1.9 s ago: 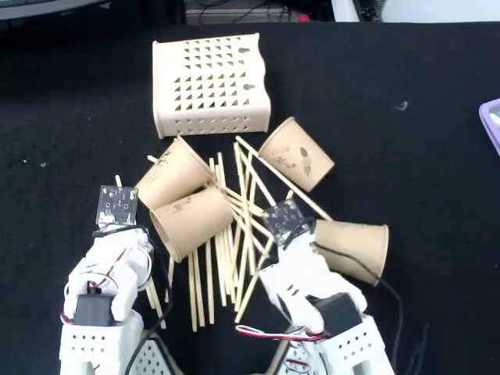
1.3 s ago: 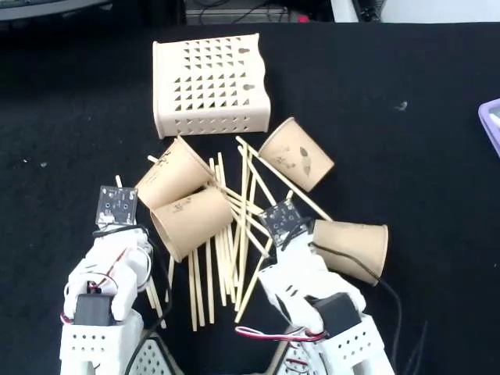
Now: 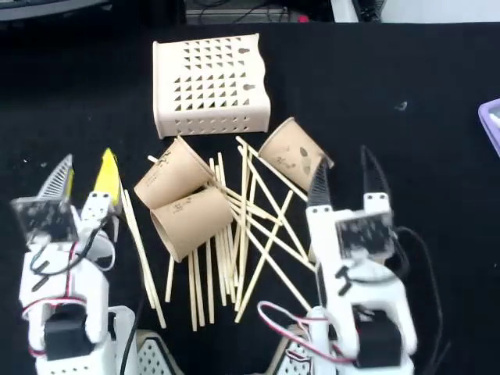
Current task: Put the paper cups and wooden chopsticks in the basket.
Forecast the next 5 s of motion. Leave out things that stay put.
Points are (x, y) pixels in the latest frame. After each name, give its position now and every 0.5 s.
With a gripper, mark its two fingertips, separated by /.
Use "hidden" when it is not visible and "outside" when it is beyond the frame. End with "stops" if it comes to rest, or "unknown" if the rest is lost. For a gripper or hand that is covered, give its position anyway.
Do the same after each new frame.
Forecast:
beige plastic basket: (211, 86) (211, 86) (211, 86) (211, 86) (211, 86) (198, 80) (179, 75) (160, 71) (141, 66) (141, 66) (166, 84)
left gripper: (70, 155)/(108, 148) (72, 103)/(113, 97) (114, 87)/(142, 82) (133, 69)/(158, 56) (148, 78)/(161, 72) (134, 80)/(143, 74) (104, 57)/(116, 50) (73, 34)/(88, 26) (43, 12)/(61, 2) (84, 33)/(104, 20) (108, 52)/(117, 45)
right gripper: (323, 155)/(363, 145) (346, 133)/(399, 120) (322, 109)/(367, 105) (309, 113)/(348, 109) (301, 116)/(340, 109) (295, 117)/(334, 109) (290, 120)/(329, 111) (285, 122)/(323, 114) (280, 125)/(317, 116) (268, 129)/(305, 119) (268, 127)/(305, 117)

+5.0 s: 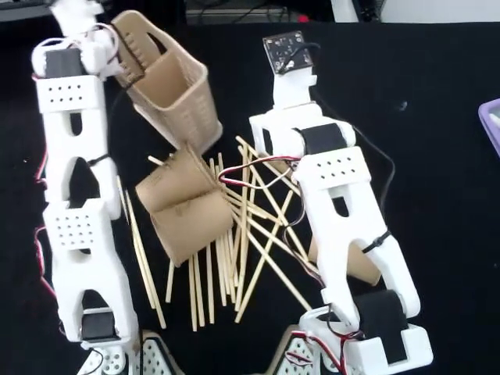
beige plastic basket: (166, 84) (179, 95) (185, 92) (190, 88) (183, 81) (167, 73) stops
brown paper cup: (191, 226) (196, 254) (196, 248) (195, 241) (195, 237) stops
left gripper: (108, 52)/(117, 45) (125, 58)/(134, 53) (135, 52)/(144, 47) (144, 43)/(156, 35) (142, 37)/(155, 25) (123, 41)/(137, 28) (114, 43)/(132, 28) (105, 45)/(127, 28) (119, 65)/(141, 51) (132, 84)/(154, 74) (144, 100)/(166, 93)
right gripper: (268, 127)/(305, 117) (233, 116)/(270, 105) (214, 95)/(250, 97) (207, 80)/(236, 88) (208, 76)/(228, 82) (201, 75)/(219, 80) (201, 76)/(219, 80) (201, 77)/(219, 80) (199, 79)/(217, 82) (197, 82)/(215, 84) (199, 85)/(219, 86)

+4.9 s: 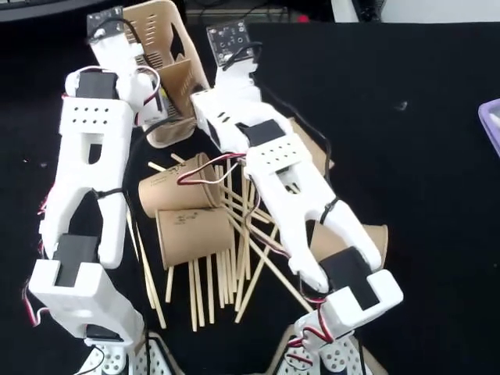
beige plastic basket: (166, 75) (182, 78) (198, 82) (214, 95) (230, 109) (232, 104) (234, 102) (229, 101) (225, 100) (221, 99) (215, 99)
brown paper cup: (195, 237) (195, 237) (195, 238) (195, 247) (195, 256) (195, 257) (195, 252) stops
left gripper: (142, 100)/(165, 92) (153, 99)/(169, 97) (164, 100)/(175, 102) (178, 109)/(188, 113) (191, 117)/(202, 123) (178, 98)/(202, 100) (145, 56)/(179, 51) (137, 64)/(168, 59) (129, 72)/(156, 68) (121, 80)/(145, 77) (123, 65)/(145, 56)
right gripper: (195, 84)/(214, 86) (212, 88)/(241, 88) (230, 89)/(265, 89) (254, 82)/(283, 85) (277, 74)/(301, 81) (284, 78)/(302, 83) (288, 85)/(303, 88) (284, 82)/(298, 85) (279, 78)/(294, 82) (274, 75)/(289, 79) (267, 74)/(282, 77)

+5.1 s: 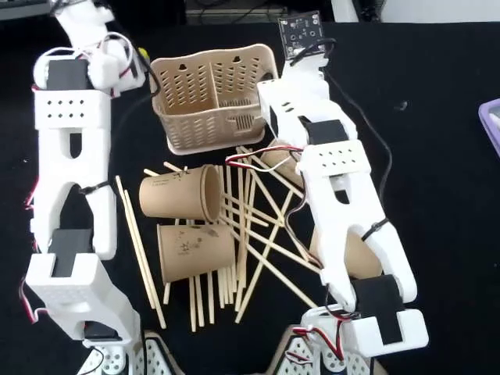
brown paper cup: (195, 252) (195, 252) (195, 252) (195, 252) (195, 252) (195, 252) (195, 252) (195, 252) (195, 252) (195, 253) (196, 267)
left gripper: (123, 63)/(145, 52) (128, 55)/(150, 43) (142, 72)/(161, 64) (153, 77)/(167, 73) (150, 80)/(164, 77) (139, 64)/(158, 57) (108, 48)/(135, 40) (53, 71)/(81, 63) (52, 160)/(74, 151) (84, 192)/(97, 184) (97, 205)/(107, 197)
right gripper: (266, 73)/(281, 77) (266, 72)/(281, 76) (266, 67)/(280, 72) (262, 80)/(277, 84) (264, 80)/(282, 83) (268, 56)/(297, 60) (280, 72)/(316, 71) (255, 145)/(286, 133) (197, 194)/(222, 183) (183, 205)/(206, 193) (187, 206)/(202, 195)

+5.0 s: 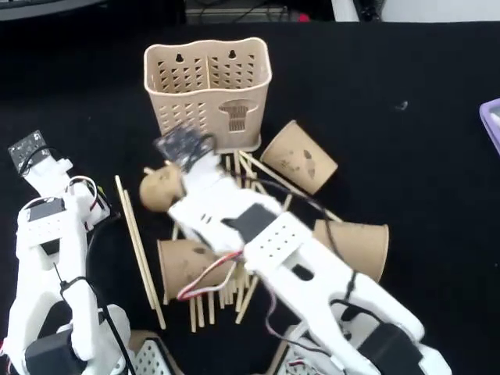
brown paper cup: (176, 186) (242, 85) (252, 39) (241, 53) (236, 70) (236, 76) stops
brown paper cup: (196, 267) (195, 263) (195, 254) (193, 244) (192, 240) (192, 237) (192, 237) (192, 237) (199, 238) (223, 226) (220, 145)
left gripper: (97, 205)/(107, 197) (97, 205)/(107, 197) (97, 205)/(107, 197) (97, 205)/(107, 198) (98, 208)/(109, 200) (98, 208)/(109, 200) (87, 209)/(97, 201) (67, 218)/(76, 210) (59, 222)/(67, 214) stops
right gripper: (187, 206)/(202, 195) (227, 113)/(244, 103) (219, 53)/(234, 47) (214, 63)/(228, 55) (212, 63)/(234, 50) (180, 105)/(212, 82) (160, 117)/(197, 91) (160, 204)/(187, 182) (169, 247)/(186, 228) (198, 225)/(210, 218) (222, 131)/(237, 126)

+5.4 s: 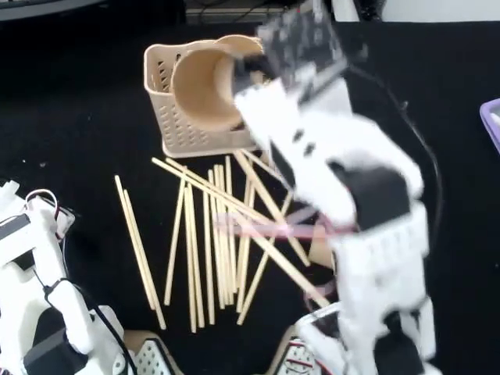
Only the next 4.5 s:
brown paper cup: (217, 86) (227, 69) (234, 61) (235, 70) stops
brown paper cup: (350, 250) (350, 250) (350, 250) (350, 250) (350, 250) (350, 250) (350, 250) (370, 234) (427, 191) (297, 42)
right gripper: (239, 63)/(256, 59) (245, 54)/(262, 51) (276, 51)/(301, 49) (322, 76)/(358, 78) (309, 133)/(339, 137) (332, 181)/(360, 184) (356, 229)/(381, 232) (376, 246)/(397, 247) (435, 209)/(453, 203) (320, 78)/(337, 66)

